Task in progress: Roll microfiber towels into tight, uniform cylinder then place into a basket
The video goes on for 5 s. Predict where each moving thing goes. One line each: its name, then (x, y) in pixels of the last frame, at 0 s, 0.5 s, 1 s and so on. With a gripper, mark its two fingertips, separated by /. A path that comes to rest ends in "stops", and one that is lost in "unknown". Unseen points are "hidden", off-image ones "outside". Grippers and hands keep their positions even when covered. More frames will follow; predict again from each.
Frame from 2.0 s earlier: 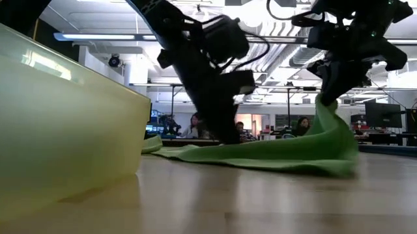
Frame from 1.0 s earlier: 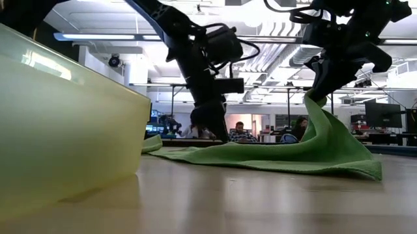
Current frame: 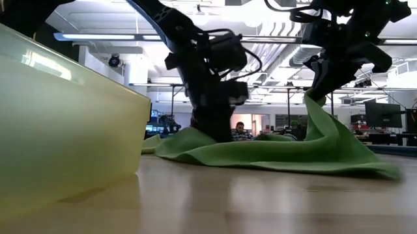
green microfiber towel: (290, 148) (300, 150) (300, 151) (300, 151) (300, 152) (300, 153) (300, 153) (300, 153) (298, 151) (281, 142) (255, 128)
robot's left gripper: (225, 162)/(229, 160) (279, 114)/(284, 109) (218, 144)/(216, 143) (228, 159)/(226, 157) (228, 141)/(225, 145) (218, 141)/(215, 145) (232, 127)/(227, 134) (228, 139)/(226, 143) (218, 143)/(218, 143) (212, 93)/(212, 93) (196, 71)/(196, 71)
robot's right gripper: (310, 100)/(310, 100) (310, 100)/(310, 100) (310, 100)/(310, 100) (309, 100)/(309, 100) (310, 100)/(310, 100) (310, 100)/(310, 100) (310, 100)/(310, 100) (310, 100)/(310, 100) (309, 100)/(309, 100) (294, 84)/(294, 84) (281, 61)/(281, 61)

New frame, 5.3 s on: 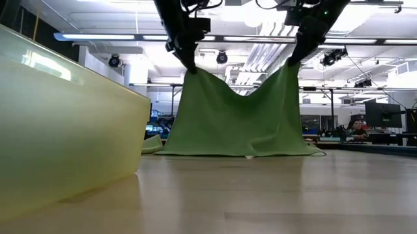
green microfiber towel: (240, 120) (236, 114) (233, 108) (243, 127) (259, 134) (270, 137) (268, 140) (267, 141) (266, 143) stops
robot's left gripper: (195, 74)/(195, 74) (197, 71)/(197, 71) (193, 62)/(193, 62) (202, 85)/(203, 85) (199, 91)/(199, 91) (182, 116)/(182, 116) (179, 123)/(179, 123) (182, 130)/(182, 130) (184, 128)/(184, 128) stops
robot's right gripper: (289, 65)/(289, 65) (280, 72)/(280, 72) (281, 64)/(281, 64) (333, 113)/(333, 113) (359, 99)/(359, 99) (337, 108)/(337, 108) (324, 116)/(324, 116) (323, 125)/(323, 125) (321, 126)/(321, 126) (320, 132)/(320, 132) (320, 131)/(320, 131)

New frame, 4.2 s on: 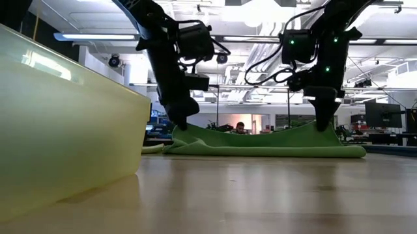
green microfiber towel: (266, 144) (265, 144) (264, 144) (263, 144) (262, 147) (261, 149) (259, 150) (256, 150) (253, 150) (249, 150) (245, 151)
robot's left gripper: (184, 129)/(184, 129) (184, 129)/(184, 129) (184, 127)/(184, 127) (185, 128)/(185, 128) (192, 127)/(192, 127) (189, 132)/(189, 133) (189, 119)/(191, 124) (180, 146)/(181, 148) (148, 146)/(146, 147) (191, 129)/(191, 130) (180, 149)/(179, 150)
robot's right gripper: (320, 130)/(320, 130) (320, 131)/(320, 131) (319, 131)/(319, 131) (316, 130)/(316, 129) (319, 131)/(321, 129) (322, 146)/(324, 145) (333, 155)/(335, 153) (332, 154)/(334, 150) (325, 151)/(326, 147) (323, 151)/(325, 149) (338, 157)/(340, 156)

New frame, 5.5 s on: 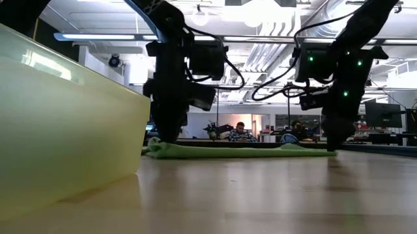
green microfiber towel: (241, 151) (235, 152) (231, 152) (236, 156) (236, 156) (250, 156) (270, 156) (270, 156) (268, 156) (263, 155) (268, 155)
translucent plastic bin: (64, 127) (64, 127) (64, 127) (64, 127) (64, 127) (64, 127) (64, 127) (64, 127) (62, 127) (58, 129) (55, 129)
robot's left gripper: (169, 156)/(168, 154) (185, 136)/(184, 134) (161, 157)/(160, 157) (205, 150)/(204, 147) (192, 142)/(190, 141) (176, 160)/(175, 160) (211, 147)/(209, 146) (242, 130)/(241, 131) (252, 148)/(251, 149) (213, 167)/(209, 169) (221, 140)/(218, 141)
robot's right gripper: (329, 152)/(331, 147) (313, 145)/(316, 143) (320, 157)/(322, 153) (306, 149)/(309, 145) (288, 139)/(290, 140) (287, 158)/(290, 155) (287, 140)/(287, 138) (299, 137)/(295, 136) (297, 160)/(294, 158) (297, 161)/(295, 158) (304, 141)/(300, 141)

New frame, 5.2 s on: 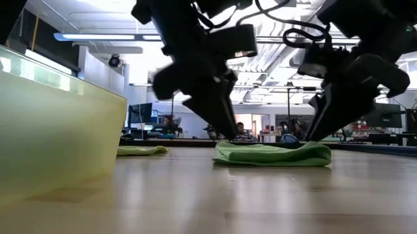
green microfiber towel: (273, 155) (273, 155) (278, 157) (278, 156) (279, 157) (280, 156) (281, 155) (289, 159) (298, 162) (302, 160) (304, 160)
robot's left gripper: (236, 135)/(234, 138) (246, 157)/(247, 160) (248, 157)/(249, 160) (247, 162)/(249, 164) (247, 163)/(249, 165) (248, 163)/(250, 164) (248, 163)/(250, 165) (248, 169)/(250, 166) (243, 135)/(243, 133) (223, 148)/(221, 148) (241, 139)/(231, 145)
robot's right gripper: (311, 139)/(306, 140) (327, 143)/(320, 146) (388, 130)/(366, 142) (340, 162)/(331, 163) (347, 168)/(339, 167) (342, 155)/(334, 155) (369, 134)/(354, 140) (348, 154)/(341, 154) (304, 149)/(303, 147) (298, 154)/(298, 151) (332, 117)/(328, 117)

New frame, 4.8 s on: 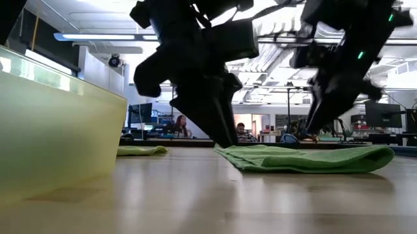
green microfiber towel: (304, 160) (304, 160) (304, 160) (305, 160) (305, 161) (302, 158) (297, 155) (298, 153) stops
robot's left gripper: (235, 143)/(228, 146) (241, 139)/(220, 149) (267, 146)/(247, 162) (268, 159)/(250, 173) (261, 166)/(255, 171) (251, 162)/(251, 162) (237, 136)/(237, 136) (243, 121)/(243, 121) (278, 104)/(278, 104) (332, 102)/(332, 102) (326, 130)/(326, 130)
robot's right gripper: (308, 132)/(306, 130) (390, 123)/(370, 125) (393, 138)/(363, 133) (380, 157)/(349, 147) (385, 155)/(366, 151) (379, 144)/(378, 144) (353, 141)/(353, 141) (342, 146)/(342, 146) (361, 152)/(360, 152) (355, 152)/(355, 152) (348, 151)/(348, 151)

